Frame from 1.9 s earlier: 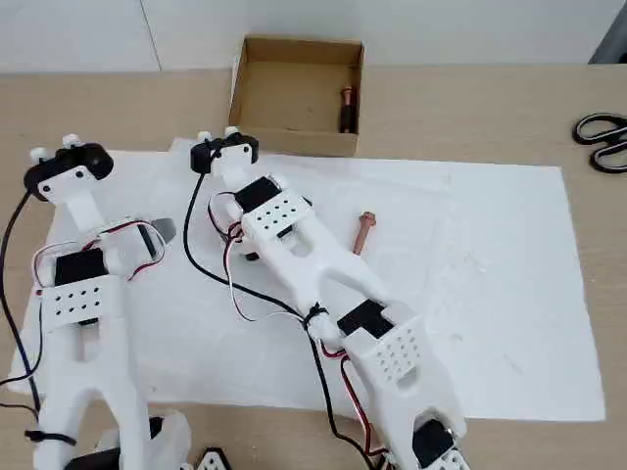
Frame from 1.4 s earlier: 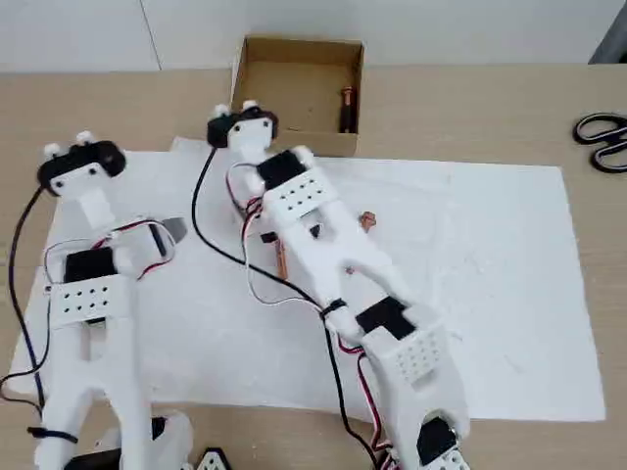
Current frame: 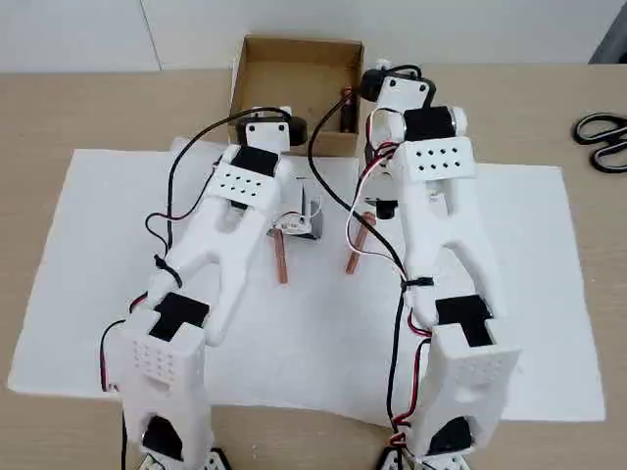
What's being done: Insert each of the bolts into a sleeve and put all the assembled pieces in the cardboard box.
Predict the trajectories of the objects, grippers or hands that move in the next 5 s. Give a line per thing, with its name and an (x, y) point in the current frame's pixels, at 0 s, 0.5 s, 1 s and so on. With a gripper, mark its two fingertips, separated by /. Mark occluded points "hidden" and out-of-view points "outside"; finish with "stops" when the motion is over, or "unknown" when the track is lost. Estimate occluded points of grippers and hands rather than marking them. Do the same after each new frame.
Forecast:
copper-colored bolt: (280, 252) (280, 252) (280, 252) (280, 252) (280, 252) (280, 252) (280, 252) (278, 252) (274, 252) (277, 252) (274, 235)
left gripper: (269, 232)/(312, 237) (255, 234)/(302, 234) (255, 231)/(299, 232) (258, 230)/(295, 231) (259, 235)/(296, 237) (260, 239)/(296, 240) (261, 239)/(297, 240) (262, 240)/(290, 241) (264, 240)/(282, 241) (272, 240)/(286, 241) (269, 224)/(284, 226)

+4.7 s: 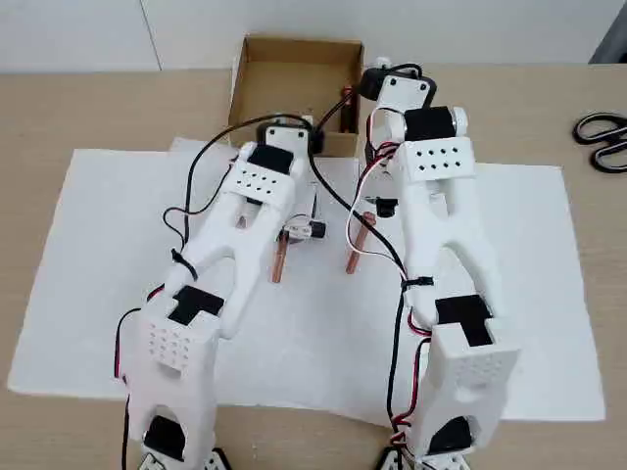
copper-colored bolt: (281, 252) (269, 225) (262, 209) (262, 209) (262, 209) (262, 209) (262, 209) (264, 192) (283, 168) (268, 148) (242, 172)
black sleeve: (386, 208) (391, 228) (392, 247) (389, 263) (388, 268) (388, 269) (390, 265) (396, 232) (406, 213) (401, 234) (374, 240)
left gripper: (276, 240)/(291, 242) (264, 213)/(279, 215) (257, 197)/(271, 199) (257, 196)/(271, 198) (257, 196)/(271, 198) (257, 196)/(271, 198) (257, 196)/(271, 198) (259, 178)/(274, 181) (275, 149)/(292, 152) (260, 132)/(279, 134) (233, 159)/(252, 160)
right gripper: (373, 201)/(398, 203) (379, 220)/(403, 222) (381, 239)/(404, 240) (377, 255)/(400, 256) (376, 259)/(400, 260) (376, 260)/(400, 261) (378, 257)/(401, 258) (384, 228)/(408, 228) (394, 218)/(418, 214) (388, 240)/(412, 233) (365, 247)/(386, 239)

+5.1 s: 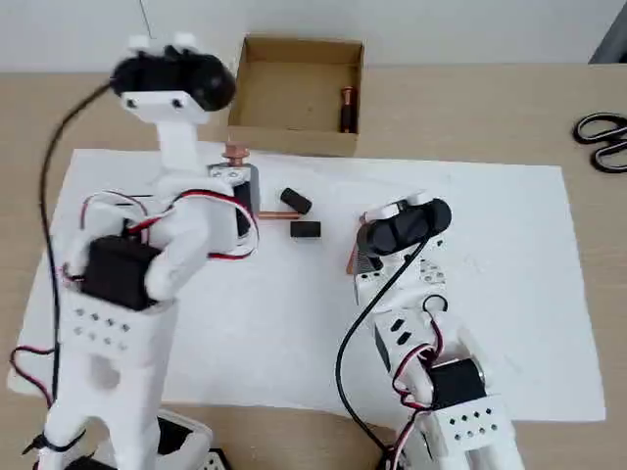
copper-colored bolt: (237, 179) (290, 180) (331, 191) (348, 203) (347, 203) (346, 205) (337, 199) (315, 185) (329, 184) (337, 192) (341, 202)
black sleeve: (368, 240) (361, 248) (352, 255) (351, 255) (349, 257) (347, 256) (346, 254) (344, 251) (342, 259) stops
left gripper: (227, 166)/(246, 167) (281, 167)/(299, 169) (322, 178)/(340, 181) (340, 189)/(358, 193) (339, 189)/(356, 193) (339, 191)/(356, 195) (329, 185)/(346, 189) (306, 171)/(323, 174) (321, 170)/(339, 174) (329, 179)/(347, 182) (333, 190)/(351, 194)
right gripper: (360, 248)/(380, 239) (350, 253)/(372, 245) (340, 259)/(363, 252) (340, 260)/(363, 252) (337, 261)/(360, 254) (336, 261)/(359, 253) (334, 259)/(358, 252) (332, 255)/(356, 249) (330, 264)/(354, 257) stops

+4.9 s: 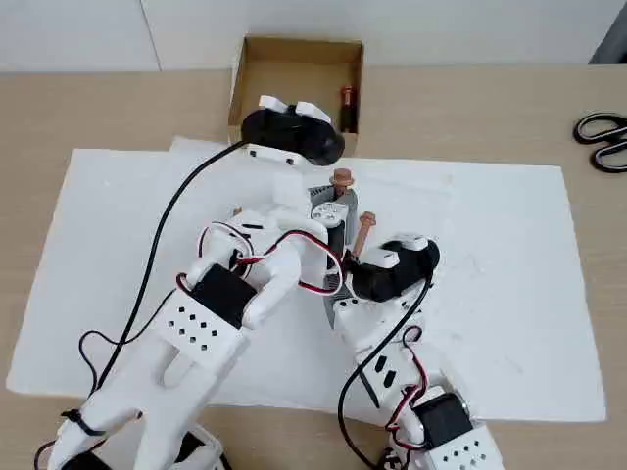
copper-colored bolt: (340, 201) (346, 208) (346, 219) (347, 226) (347, 231) (346, 248) (346, 258) (366, 246) (371, 170) (359, 92) (353, 78)
black sleeve: (343, 259) (345, 260) (346, 260) (346, 261) (346, 261) (346, 261) (346, 261) (365, 251) (370, 176) (362, 108) hidden
left gripper: (332, 189)/(350, 192) (339, 196)/(355, 200) (338, 208)/(356, 212) (339, 215)/(357, 219) (338, 221)/(358, 226) (335, 229)/(358, 240) (298, 216)/(325, 221) (205, 188)/(226, 187) (154, 187)/(171, 187) (151, 197)/(167, 198) (152, 200)/(168, 201)
right gripper: (331, 264)/(355, 257) (333, 264)/(356, 257) (333, 264)/(357, 258) (333, 264)/(358, 258) (334, 264)/(358, 258) (334, 264)/(358, 258) (334, 264)/(358, 258) (353, 254)/(377, 248) (358, 180)/(382, 173) (348, 101)/(371, 95) (334, 94)/(354, 90)

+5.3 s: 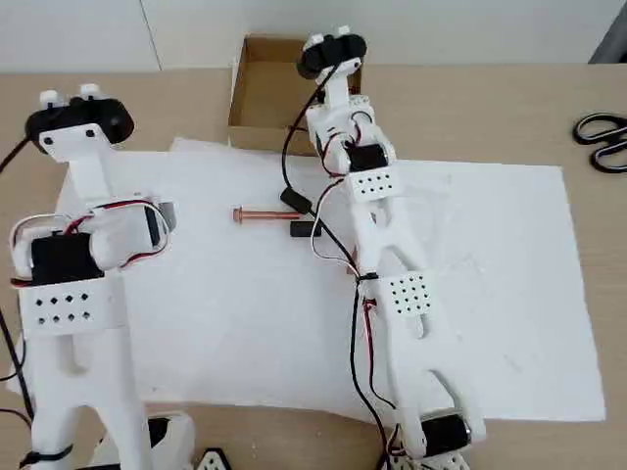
black sleeve: (306, 229) (306, 229) (306, 229) (306, 229) (306, 229) hidden hidden hidden hidden hidden (309, 247)
left gripper: (155, 204)/(171, 205) (155, 205)/(171, 206) (155, 205)/(171, 206) (155, 205)/(171, 206) (155, 205)/(171, 206) (126, 196)/(141, 196) (103, 197)/(118, 196) (97, 210)/(111, 208) (101, 215)/(116, 213) stops
right gripper: (318, 109)/(338, 104) (315, 106)/(340, 100) (313, 88)/(362, 70) (338, 99)/(384, 92) (337, 133)/(383, 124) (328, 213)/(355, 190) (314, 259)/(330, 228) (301, 255)/(317, 223) (302, 251)/(316, 223) (304, 249)/(317, 228) (304, 253)/(316, 235)

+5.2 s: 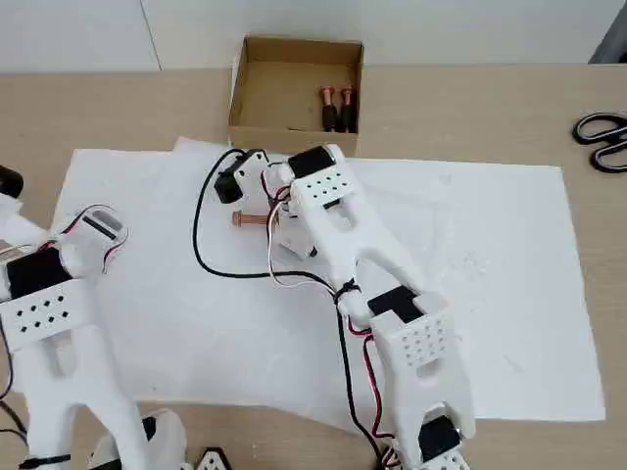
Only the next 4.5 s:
black sleeve: (309, 247) (352, 240) (395, 233) (403, 232) (400, 233) (397, 232) stops
black sleeve: hidden hidden (296, 206) (302, 206) (309, 207) stops
copper-colored bolt: (265, 219) (265, 219) (266, 219) (272, 219) (279, 219) stops
white paper sheet: (290, 286) (290, 286) (290, 286) (297, 285) (304, 284) stops
left gripper: (101, 215)/(116, 213) (160, 215)/(175, 216) (218, 215)/(234, 219) (230, 216)/(245, 222) (229, 222)/(245, 228) stops
right gripper: (304, 255)/(315, 238) (344, 242)/(360, 233) (385, 230)/(405, 228) (392, 228)/(414, 228) (389, 228)/(411, 228) (383, 227)/(408, 226) (380, 223)/(408, 223) stops

